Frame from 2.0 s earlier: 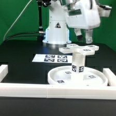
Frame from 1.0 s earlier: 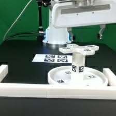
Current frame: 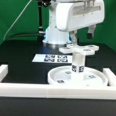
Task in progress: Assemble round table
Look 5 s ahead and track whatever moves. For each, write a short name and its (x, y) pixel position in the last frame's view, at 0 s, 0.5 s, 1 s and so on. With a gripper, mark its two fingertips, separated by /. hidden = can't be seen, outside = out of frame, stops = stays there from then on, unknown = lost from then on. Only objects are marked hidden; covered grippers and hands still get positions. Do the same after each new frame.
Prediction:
gripper: (77, 43)/(89, 39) (80, 47)/(85, 42) (77, 50)/(82, 44) (71, 49)/(79, 44) (70, 48)/(80, 43) (68, 45)/(86, 42) (70, 46)/(89, 44) (70, 48)/(90, 47) (69, 50)/(89, 49) (69, 50)/(89, 49) (72, 51)/(86, 50)

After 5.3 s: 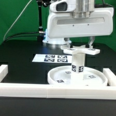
gripper: (72, 51)/(86, 50) (73, 50)/(87, 51) (75, 50)/(85, 51) (77, 50)/(83, 52) (80, 50)/(79, 52) (82, 50)/(76, 52) (84, 50)/(75, 53) (85, 44)/(77, 46) (80, 43)/(85, 45) (79, 42)/(91, 43) (74, 42)/(94, 42)

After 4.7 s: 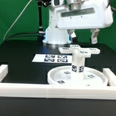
gripper: (76, 42)/(92, 43) (73, 43)/(94, 42) (72, 44)/(92, 42) (74, 45)/(90, 41) (73, 47)/(84, 43) (72, 50)/(84, 46) (72, 53)/(83, 48) (74, 53)/(82, 50) (73, 52)/(83, 50) (73, 51)/(86, 50) (73, 51)/(86, 51)

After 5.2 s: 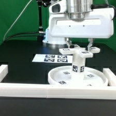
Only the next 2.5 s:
gripper: (74, 51)/(86, 52) (76, 50)/(84, 52) (79, 50)/(81, 52) (80, 49)/(79, 52) (81, 42)/(82, 45) (79, 42)/(85, 44)

